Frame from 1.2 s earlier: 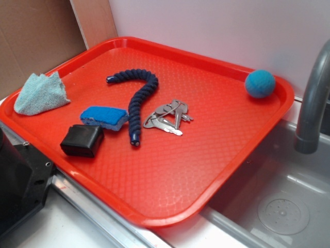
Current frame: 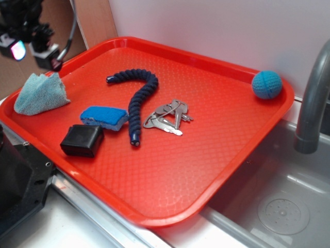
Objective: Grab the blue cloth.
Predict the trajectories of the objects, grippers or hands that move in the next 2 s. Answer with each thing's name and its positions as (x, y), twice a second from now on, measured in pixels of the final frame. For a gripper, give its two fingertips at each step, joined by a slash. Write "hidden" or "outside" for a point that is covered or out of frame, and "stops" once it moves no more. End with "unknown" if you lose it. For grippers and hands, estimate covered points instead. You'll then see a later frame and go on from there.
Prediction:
light blue cloth: (41, 95) (40, 97) (36, 100) (26, 102) (18, 99)
robot's right gripper: (20, 56)/(52, 65) (41, 82)/(60, 93) (34, 103)/(49, 116) (13, 116)/(20, 124) (42, 88)/(47, 92)

